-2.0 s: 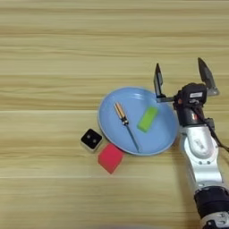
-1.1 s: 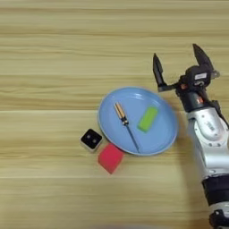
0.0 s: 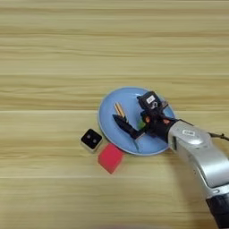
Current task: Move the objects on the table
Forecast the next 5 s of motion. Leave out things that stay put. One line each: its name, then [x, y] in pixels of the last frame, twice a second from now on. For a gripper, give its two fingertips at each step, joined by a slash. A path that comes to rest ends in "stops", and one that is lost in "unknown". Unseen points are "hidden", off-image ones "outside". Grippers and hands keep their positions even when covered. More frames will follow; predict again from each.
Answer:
orange-handled screwdriver: [127, 125] [127, 125] [127, 125] [128, 123] [130, 120] [133, 103] [161, 75] [170, 78] [173, 90] [176, 100] [176, 100]
black two-finger gripper: [113, 115]/[137, 97] [114, 125]/[136, 108] [114, 123]/[127, 112] [120, 119]/[125, 114] [122, 118]/[126, 114] [125, 100]/[130, 96] [151, 70]/[157, 66] [161, 74]/[166, 70] [164, 87]/[169, 83] [166, 97]/[172, 93] [164, 93]/[178, 85]

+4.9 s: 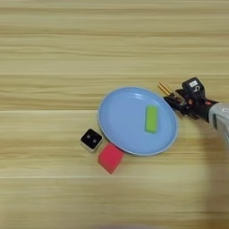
red cube: [111, 158] [111, 158] [111, 158] [111, 158] [111, 158] [111, 158] [111, 158] [111, 158] [111, 158] [109, 162] [106, 162]
black two-finger gripper: [164, 98]/[176, 91] [164, 73]/[187, 64] [152, 59]/[178, 41] [140, 77]/[160, 50] [130, 112]/[140, 75] [121, 147]/[122, 104] [114, 171]/[109, 126] [112, 176]/[106, 133] [112, 179]/[105, 139] [111, 177]/[105, 146] [110, 173]/[104, 149]

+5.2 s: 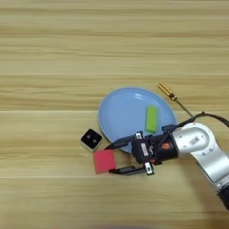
red cube: [104, 161] [104, 143] [118, 105] [127, 112] stops
black two-finger gripper: [109, 171]/[104, 149] [108, 152]/[106, 131] [119, 113]/[123, 95] [127, 119]/[131, 103] [126, 123]/[132, 99] [120, 114]/[129, 84] [109, 114]/[118, 80] [97, 130]/[102, 92] [87, 148]/[91, 109] [83, 154]/[87, 116] [82, 153]/[86, 115]

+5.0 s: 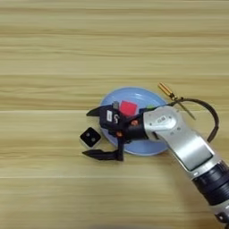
green rectangular block: [151, 119] hidden [143, 98] [142, 99] [140, 101] [140, 101] stops
red cube: [127, 112] [127, 112] [122, 109] [118, 106] [118, 106] [118, 106] [118, 106] [119, 107] [119, 107] [119, 111] [119, 114]
small black and clear earring box: [90, 139] [90, 139] [90, 139] [90, 139] [96, 122] [112, 79] [131, 77] [124, 80] [119, 81] [118, 88] [119, 92]
blue plate: [138, 121] [138, 121] [135, 113] [133, 107] stops
black two-finger gripper: [82, 153]/[86, 115] [84, 155]/[88, 118] [85, 157]/[88, 123] [86, 155]/[88, 127] [90, 133]/[96, 111] [103, 88]/[115, 70] [122, 83]/[136, 70] [115, 86]/[129, 73] [110, 88]/[124, 74] [108, 93]/[122, 77] [106, 88]/[123, 69]

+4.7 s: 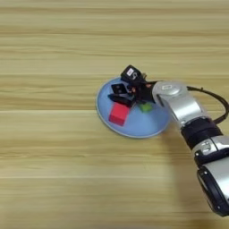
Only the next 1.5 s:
black two-finger gripper: [108, 96]/[122, 79] [106, 83]/[123, 63] [108, 75]/[128, 55] [119, 80]/[138, 59]

